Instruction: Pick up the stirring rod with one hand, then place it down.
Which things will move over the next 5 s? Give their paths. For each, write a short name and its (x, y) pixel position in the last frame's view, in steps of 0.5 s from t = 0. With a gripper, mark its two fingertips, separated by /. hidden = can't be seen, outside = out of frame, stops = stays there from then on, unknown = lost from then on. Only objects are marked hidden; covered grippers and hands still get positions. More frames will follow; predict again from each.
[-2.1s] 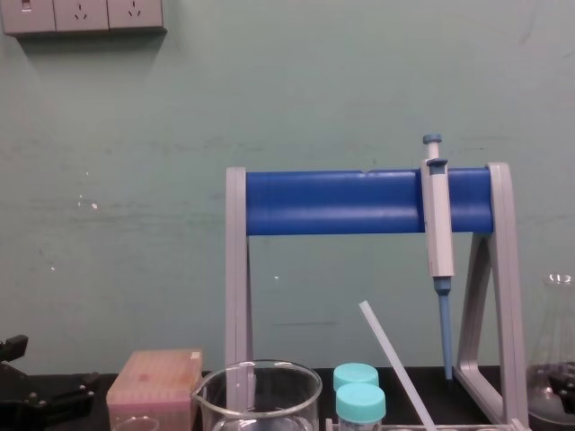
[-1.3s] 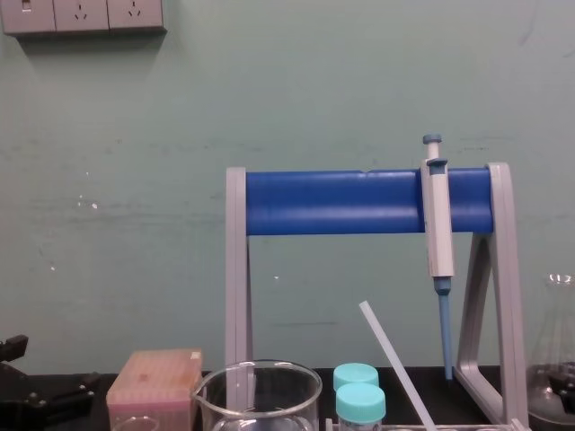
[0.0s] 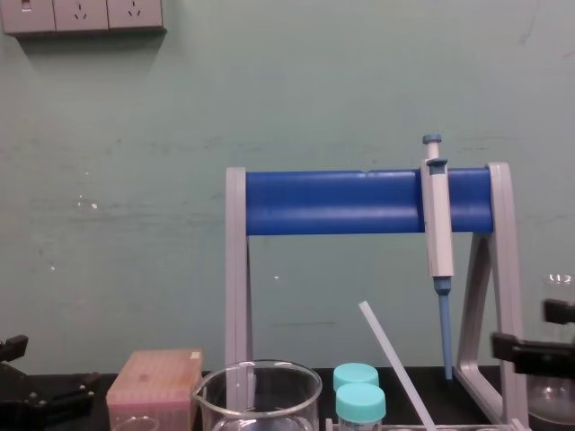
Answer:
white stirring rod: (429, 425) (429, 425) (429, 425) (429, 425) (429, 425) (429, 425) (429, 419) (436, 381) (448, 309) (462, 227) (471, 180)
right gripper: (495, 346)/(546, 311) (416, 339)/(460, 304) (367, 348)/(413, 315) (345, 352)/(388, 322) (340, 353)/(378, 325) (351, 346)/(371, 331) (360, 334)/(371, 327) (381, 288)/(390, 283) (406, 212)/(415, 208) (427, 130)/(438, 126) (441, 83)/(452, 79)

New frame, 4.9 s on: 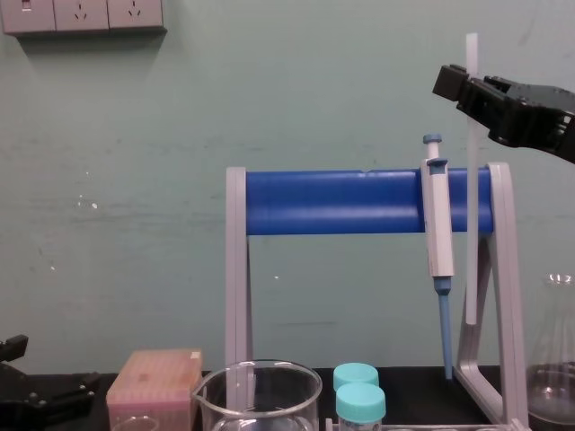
white stirring rod: (472, 179) (471, 185) (464, 190) (459, 194) (459, 194) (461, 195) (462, 194) (457, 215) (453, 245) (449, 299) (444, 347)
right gripper: (441, 82)/(453, 77) (438, 89)/(450, 84) (431, 94)/(443, 90) (427, 99)/(438, 94) (426, 98)/(438, 93) (427, 98)/(438, 93) (429, 96)/(441, 92) (423, 117)/(435, 112) (416, 147)/(428, 142) (408, 201)/(420, 196) (400, 250)/(410, 245)

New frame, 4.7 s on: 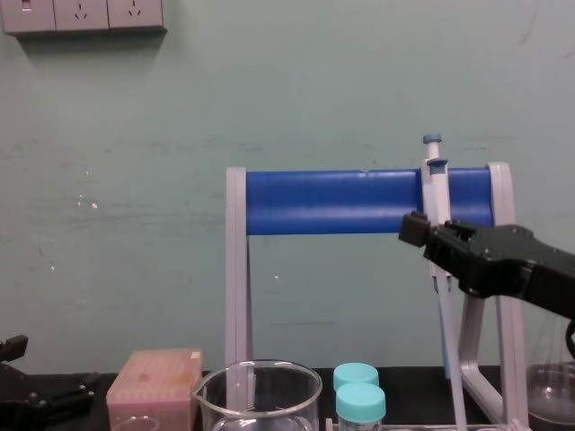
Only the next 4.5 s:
white stirring rod: (448, 327) (441, 361) (435, 393) (438, 410) (433, 418) (429, 424) stops
right gripper: (405, 229)/(416, 224) (396, 264)/(406, 259) (388, 297)/(399, 291) (388, 315)/(399, 309) (379, 316)/(399, 305) (367, 320)/(405, 299) (415, 246)/(467, 229) (535, 316)/(557, 293) (562, 349)/(573, 324) (563, 362)/(573, 335)

